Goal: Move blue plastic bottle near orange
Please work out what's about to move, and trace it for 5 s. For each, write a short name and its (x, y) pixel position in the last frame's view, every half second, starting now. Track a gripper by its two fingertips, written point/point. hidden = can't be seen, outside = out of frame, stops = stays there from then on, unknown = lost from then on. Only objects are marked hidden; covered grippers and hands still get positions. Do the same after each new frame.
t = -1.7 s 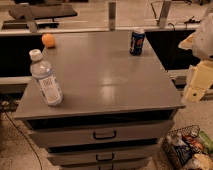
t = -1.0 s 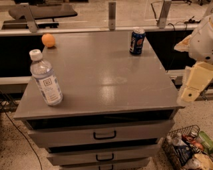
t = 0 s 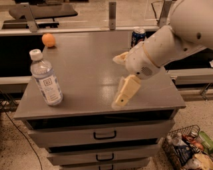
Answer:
clear plastic water bottle: (46, 79) (46, 79) (46, 79) (46, 79) (46, 79) (46, 79) (45, 78) (46, 75) (52, 65) (68, 52) (74, 46)
robot gripper: (115, 107)/(114, 59) (114, 106)/(113, 58) (102, 106)/(103, 60) (84, 108)/(88, 62) (68, 107)/(75, 63) (54, 104)/(62, 64) (42, 97)/(50, 69) (36, 89)/(44, 69) (42, 78)/(50, 61) (59, 65)/(67, 47) (65, 59)/(73, 42)

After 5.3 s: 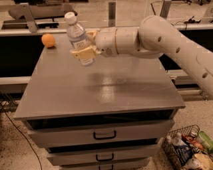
clear plastic water bottle: (80, 40) (90, 29) (90, 24) (84, 23) (78, 25) (73, 25) (68, 26) (65, 27) (63, 29) stops
robot gripper: (71, 52)/(79, 36) (82, 41)/(89, 24) (82, 35)/(89, 20) (77, 32)/(83, 21) (71, 33)/(77, 22) (65, 32)/(72, 22) (60, 32)/(67, 24) (57, 33)/(64, 25) (54, 34)/(62, 27) (52, 35)/(62, 25) (52, 40)/(70, 21)

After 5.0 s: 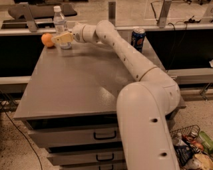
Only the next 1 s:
robot gripper: (52, 40)/(70, 21) (64, 37)/(87, 14) (81, 33)/(106, 2)

